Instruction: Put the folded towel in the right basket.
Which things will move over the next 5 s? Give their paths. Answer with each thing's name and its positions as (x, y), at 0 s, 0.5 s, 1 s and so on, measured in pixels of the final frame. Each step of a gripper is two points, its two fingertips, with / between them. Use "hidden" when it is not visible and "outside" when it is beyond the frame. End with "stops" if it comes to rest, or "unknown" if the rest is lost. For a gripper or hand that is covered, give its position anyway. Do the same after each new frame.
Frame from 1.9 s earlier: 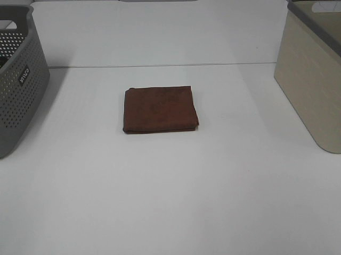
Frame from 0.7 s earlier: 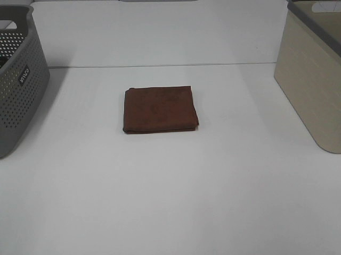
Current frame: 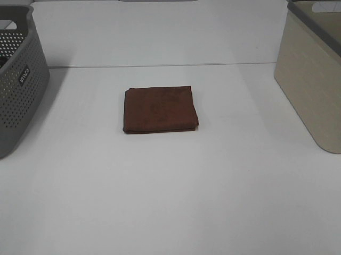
black robot gripper: outside outside outside outside outside outside outside (239, 15)/(270, 14) (209, 65)/(235, 67) (191, 94)/(214, 101) (177, 105)/(199, 108)

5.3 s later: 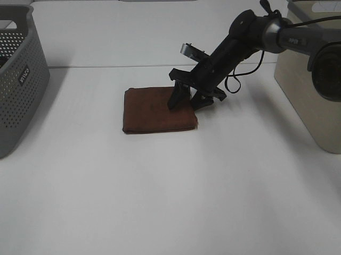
brown folded towel: (159, 109) (173, 83) (193, 46) (217, 3) hidden (339, 35) hidden hidden hidden hidden hidden
black robot gripper: (170, 108)/(192, 109) (177, 77)/(191, 77) (182, 55)/(190, 53) outside outside outside outside outside outside outside outside

